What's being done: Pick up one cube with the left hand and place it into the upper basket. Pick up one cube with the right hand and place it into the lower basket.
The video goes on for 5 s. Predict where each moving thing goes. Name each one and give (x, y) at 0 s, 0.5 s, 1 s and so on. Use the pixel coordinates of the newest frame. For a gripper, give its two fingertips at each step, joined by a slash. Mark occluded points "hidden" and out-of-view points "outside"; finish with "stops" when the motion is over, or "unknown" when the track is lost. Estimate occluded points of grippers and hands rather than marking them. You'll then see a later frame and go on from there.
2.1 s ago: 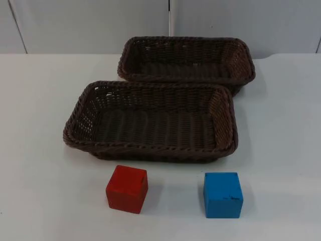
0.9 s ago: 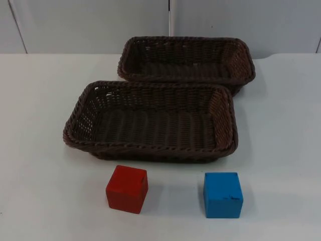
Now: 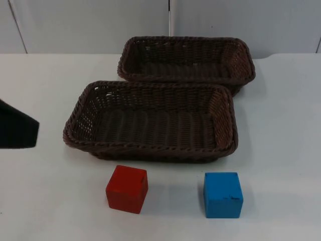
red cube: (127, 189) (127, 189) (127, 189) (127, 189) (127, 189) (127, 189) (127, 189) (127, 189) (127, 189) (119, 168) (110, 146)
left gripper: (37, 137)/(37, 131) (96, 164)/(95, 158) (147, 189)/(98, 141) (149, 195)/(104, 153) (147, 194)/(100, 164) (143, 177)/(83, 160) (145, 178)/(86, 166) (148, 184)/(92, 173) (152, 189)/(99, 181) (143, 169)/(92, 160) (135, 148)/(85, 140)

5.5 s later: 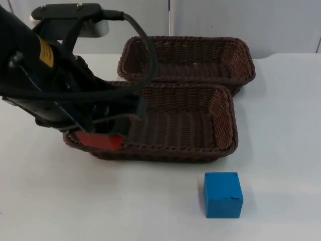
red cube: (102, 125) (108, 115) (123, 98) (134, 79) (145, 62) (160, 59) (175, 57) (173, 62) (172, 66) stops
left gripper: (126, 128)/(79, 119) (132, 118)/(86, 109) (144, 101)/(102, 92) (153, 82)/(116, 72) (162, 65)/(129, 54) (174, 61)/(147, 52) (187, 57)/(164, 49) (192, 53)/(159, 47) (197, 49)/(154, 46) outside outside

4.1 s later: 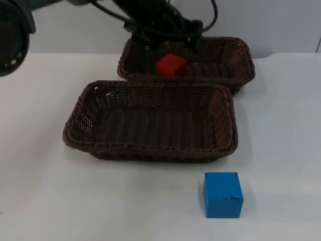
left gripper: (198, 48)/(152, 45) outside outside outside outside outside outside (25, 50)/(26, 43) outside outside outside

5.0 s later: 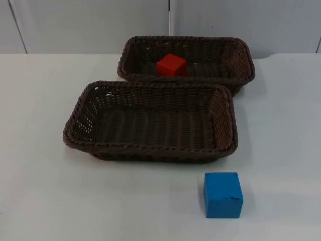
blue cube: (223, 195) (223, 195) (223, 195) (223, 195) (223, 195) (223, 195) (223, 195) (223, 195) (223, 195) (228, 171) (234, 145)
right gripper: outside outside outside outside outside outside (241, 194)/(307, 171) (214, 195)/(276, 176) (196, 200)/(252, 185) (203, 176)/(254, 162) (211, 150)/(259, 136)

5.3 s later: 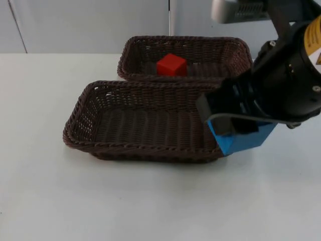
blue cube: (240, 123) (239, 123) (222, 102) (185, 87) (161, 99) (154, 110) (155, 115) (156, 118) stops
right gripper: (216, 128)/(265, 112) (215, 128)/(264, 112) (200, 108)/(245, 93) (167, 88)/(203, 78) (146, 101)/(176, 92) (142, 111)/(173, 99) (147, 113)/(181, 97) (153, 80)/(193, 62) (149, 17)/(193, 7) (154, 3)/(203, 2) (199, 9)/(259, 7)

